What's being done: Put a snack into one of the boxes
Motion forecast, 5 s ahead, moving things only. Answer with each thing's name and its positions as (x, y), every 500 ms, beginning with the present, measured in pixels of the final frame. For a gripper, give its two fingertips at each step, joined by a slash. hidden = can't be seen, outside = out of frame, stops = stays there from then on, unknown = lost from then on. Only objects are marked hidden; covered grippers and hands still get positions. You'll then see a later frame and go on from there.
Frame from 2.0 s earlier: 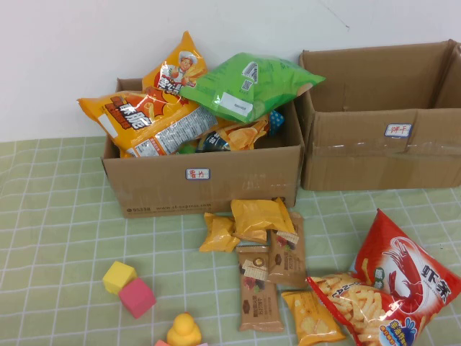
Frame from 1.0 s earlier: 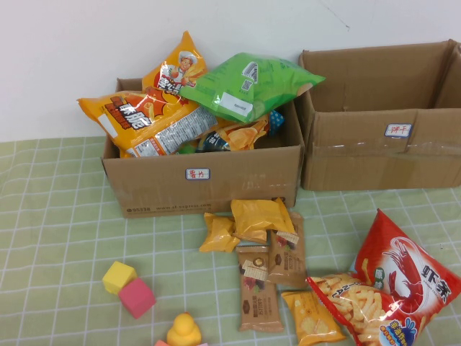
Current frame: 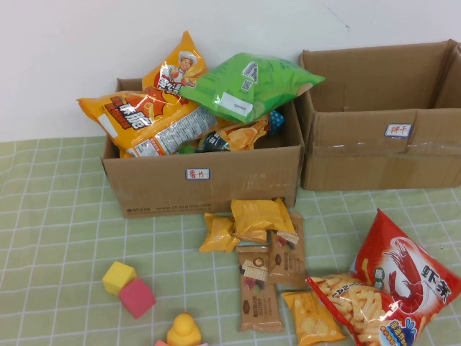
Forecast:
red shrimp chips bag: (387, 288) (387, 288) (387, 288) (387, 288) (387, 288) (382, 288) (367, 285) (304, 181) (232, 37) (205, 9) (194, 50)
yellow cracker packet: (313, 317) (313, 317) (313, 317) (313, 317) (313, 317) (313, 317) (311, 318) (305, 320) (301, 322) stops
right gripper: outside outside outside outside (403, 279)/(418, 299) (387, 281)/(398, 295) (375, 276)/(382, 284) (318, 171)/(324, 177) (253, 22)/(258, 26) (218, 0)/(223, 2) (209, 6)/(218, 12)

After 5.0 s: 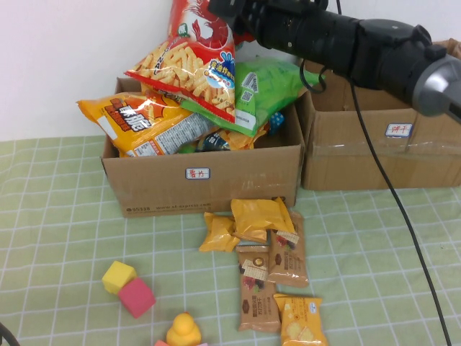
red shrimp chips bag: (194, 50) (206, 65) (210, 71) stops
green chips bag: (252, 94) (256, 105) (258, 110) stops
left gripper: outside outside outside outside outside outside (37, 298)/(43, 305) (109, 278)/(119, 287) (209, 296)/(227, 306) (267, 298)/(304, 311) (279, 314)/(324, 327)
right gripper: (209, 6)/(218, 12) (222, 2)/(235, 10) outside outside (394, 113)/(403, 131) (448, 218)/(454, 259) outside outside outside outside outside

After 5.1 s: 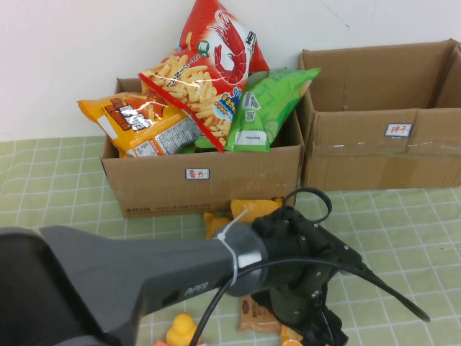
yellow cracker packet: (301, 322) (309, 322) (327, 301) (374, 189) (392, 79) (370, 71) hidden hidden hidden hidden hidden
left gripper: (281, 317)/(328, 330) (294, 317)/(326, 327) (313, 294)/(343, 305) (360, 184)/(388, 197) (377, 75)/(400, 92) (333, 57)/(358, 73) (280, 31)/(308, 45) (227, 5)/(258, 16) (189, 61)/(225, 78) (209, 234)/(249, 249) (239, 278)/(282, 285)

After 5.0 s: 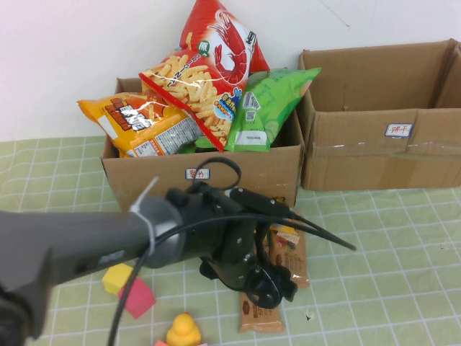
brown biscuit packet: (259, 288) (276, 248) (294, 207) (305, 183) hidden hidden hidden hidden hidden hidden hidden
brown biscuit packet: (287, 249) (293, 251) (299, 252) stops
left gripper: (239, 278)/(282, 285) (259, 235)/(297, 245) (280, 193)/(312, 205) (299, 148)/(328, 162) (318, 100)/(348, 114) (314, 62)/(343, 76) (216, 64)/(240, 76) (118, 67)/(137, 77) (45, 91)/(60, 99) (74, 201)/(85, 209) (91, 267)/(99, 275)

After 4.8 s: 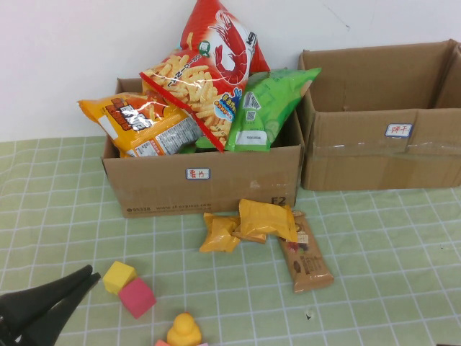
left gripper: (91, 267)/(99, 275) (91, 267)/(99, 275) (79, 274)/(88, 281) (19, 307)/(29, 312) outside outside outside outside outside outside outside

